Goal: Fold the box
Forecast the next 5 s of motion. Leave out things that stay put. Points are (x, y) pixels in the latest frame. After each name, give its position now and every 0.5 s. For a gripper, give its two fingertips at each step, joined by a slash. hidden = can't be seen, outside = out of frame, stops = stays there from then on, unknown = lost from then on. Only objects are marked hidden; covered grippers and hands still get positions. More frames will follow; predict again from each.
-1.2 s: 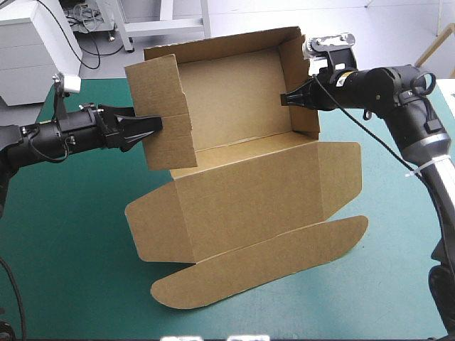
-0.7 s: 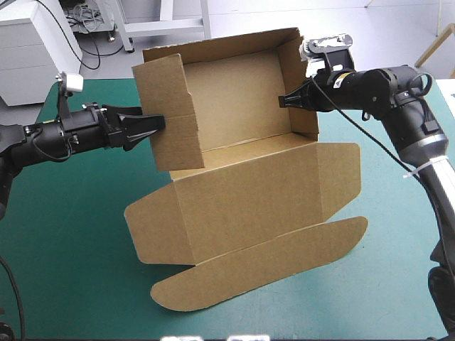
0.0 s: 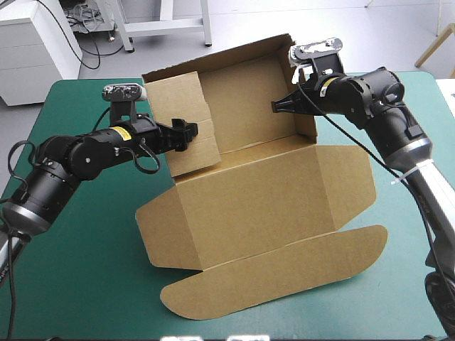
brown cardboard box: (251, 180) (246, 173) (247, 196) (249, 220) (248, 232) stops
left gripper: (197, 130)/(193, 126) (181, 122)/(176, 120) (185, 138)/(180, 136) (189, 153)/(184, 152) (191, 166)/(186, 165) (201, 172)/(182, 170) (206, 163)/(176, 159) (197, 137)/(165, 134) (174, 110)/(140, 107) (101, 108)/(64, 103) (51, 162)/(10, 164)
right gripper: (292, 102)/(296, 99) (293, 101)/(297, 99) (299, 124)/(303, 123) (305, 148)/(310, 147) (304, 165)/(309, 164) (291, 170)/(310, 168) (280, 165)/(311, 161) (285, 149)/(317, 144) (298, 136)/(329, 129) (294, 150)/(326, 145) (292, 160)/(325, 155)

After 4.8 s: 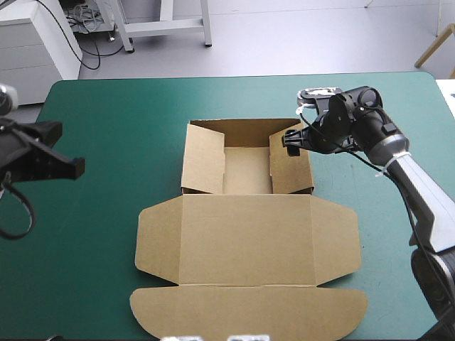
brown cardboard box: (248, 232) (248, 232) (248, 232) (260, 228) (324, 211) (388, 193) (405, 189) stops
left gripper: (60, 129)/(18, 128) (40, 202)/(0, 208) (34, 210)/(0, 217) (34, 210)/(0, 217) (30, 208)/(0, 215) (27, 207)/(0, 214) (23, 205)/(0, 212) (20, 204)/(0, 211) (30, 211)/(0, 214) (42, 221)/(0, 218) (61, 247)/(10, 262)
right gripper: (293, 155)/(325, 151) (290, 167)/(324, 162) (286, 171)/(321, 168) (303, 172)/(326, 170) (370, 166)/(383, 165) (437, 159)/(440, 160) (454, 161)/(454, 166) (454, 149)/(454, 158) (426, 145)/(443, 150) (388, 144)/(428, 143) (396, 194)/(443, 192)

